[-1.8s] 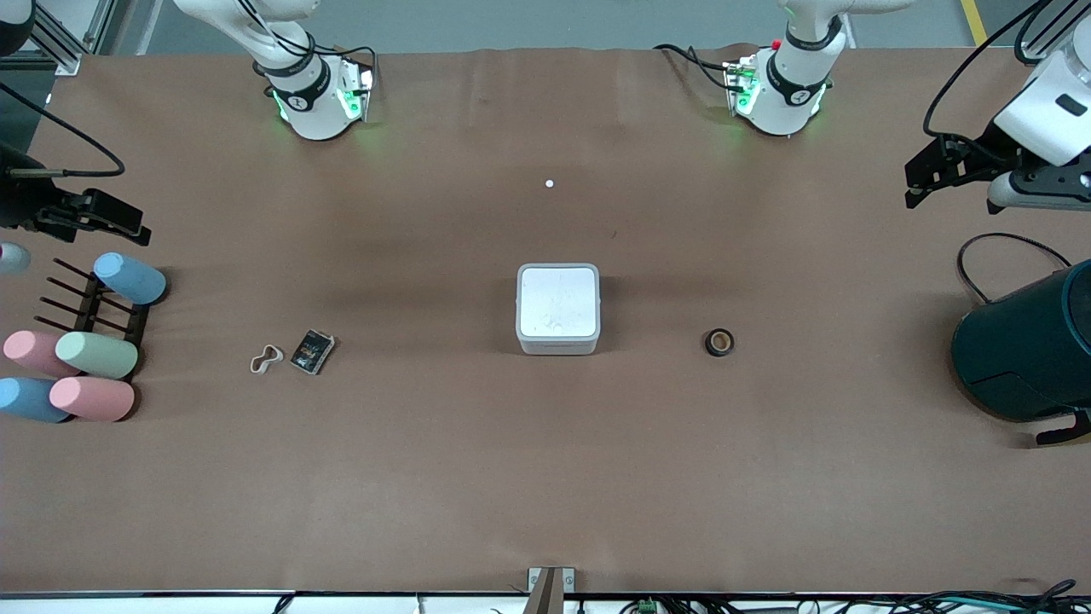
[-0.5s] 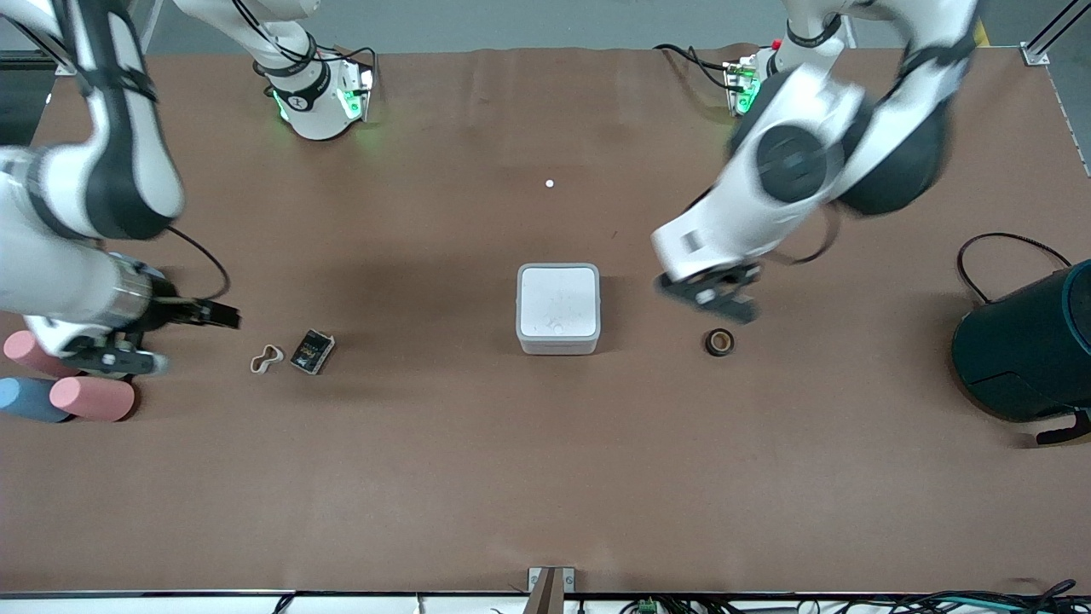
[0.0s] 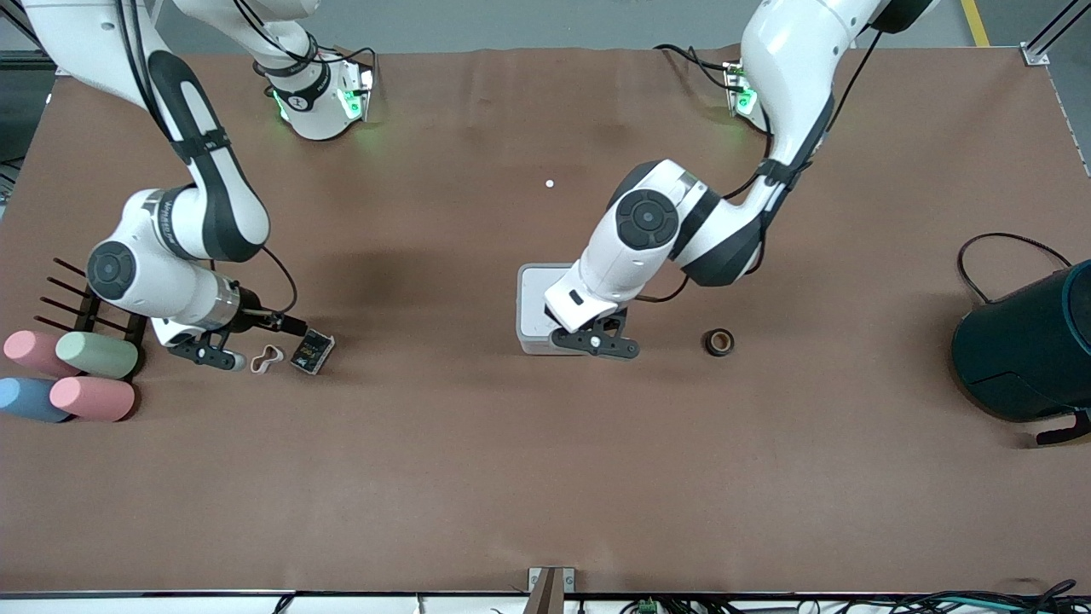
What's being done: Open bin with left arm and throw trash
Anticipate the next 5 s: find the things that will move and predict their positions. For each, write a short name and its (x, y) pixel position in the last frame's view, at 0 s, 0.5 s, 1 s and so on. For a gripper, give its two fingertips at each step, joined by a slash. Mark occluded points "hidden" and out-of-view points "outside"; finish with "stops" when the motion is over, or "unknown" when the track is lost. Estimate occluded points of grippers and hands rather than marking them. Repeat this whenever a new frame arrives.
small black packet: (312, 351) (312, 351) (312, 351) (303, 351) (335, 360) (433, 331) (539, 297) (550, 298) (555, 309) stops
robot's left gripper: (571, 331)/(572, 331) (550, 327)/(550, 327) (552, 333)/(553, 333) (593, 314)/(594, 314) (687, 342)/(705, 348) (690, 347)/(734, 365) (700, 346)/(741, 366) (704, 340)/(744, 359) (697, 340)/(719, 351) (653, 340)/(679, 353) (583, 328)/(609, 337)
robot's right gripper: (261, 320)/(301, 331) (301, 336)/(336, 353) (307, 343)/(335, 357) (313, 344)/(323, 349) (347, 360)/(348, 361) (480, 323)/(480, 325) (549, 303)/(549, 305) (559, 285)/(559, 305) (556, 274)/(556, 321) (479, 320)/(478, 373) (352, 343)/(373, 390)

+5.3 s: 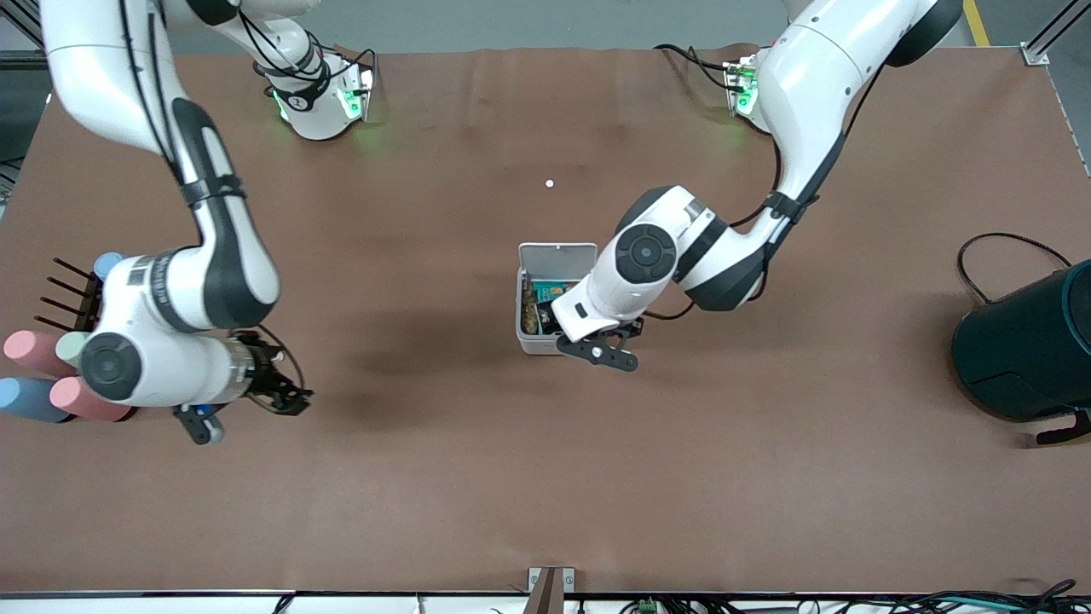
whitish looped band: hidden hidden (266, 358) (266, 358) (266, 358) (290, 367) (385, 366) (513, 318) (542, 307) (545, 302) (543, 298)
robot's left gripper: (575, 326)/(601, 334) (564, 321)/(590, 326) (555, 316)/(597, 326) (584, 325)/(635, 334) (735, 343)/(795, 339) (858, 277)/(929, 271) (879, 226)/(949, 219) (889, 229)/(958, 222) (890, 228)/(961, 222) (888, 229)/(959, 223) (876, 230)/(947, 226)
robot's right gripper: (281, 353)/(310, 394) (260, 352)/(293, 382) (248, 337)/(280, 362) (257, 347)/(275, 362) (265, 347)/(277, 356) (287, 361)/(289, 363) (403, 366)/(404, 369) (530, 309)/(531, 312) (548, 299)/(550, 302) (542, 287)/(554, 309) (523, 278)/(543, 320)

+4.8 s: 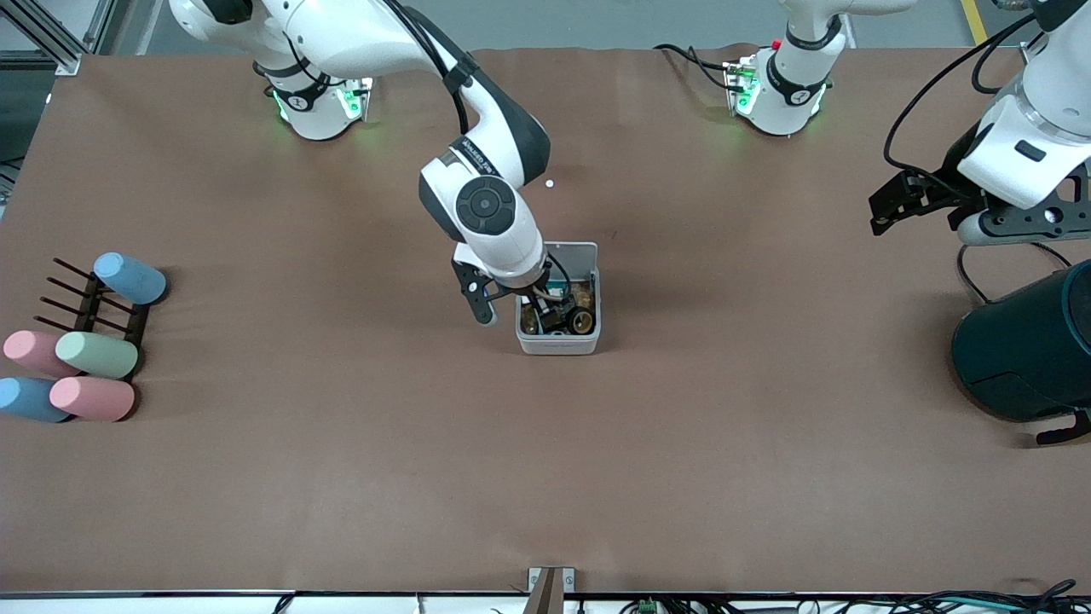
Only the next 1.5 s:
robot's right gripper: (531, 277)/(550, 314) (461, 298)/(478, 347) (256, 303)/(289, 348) (113, 237)/(167, 264)

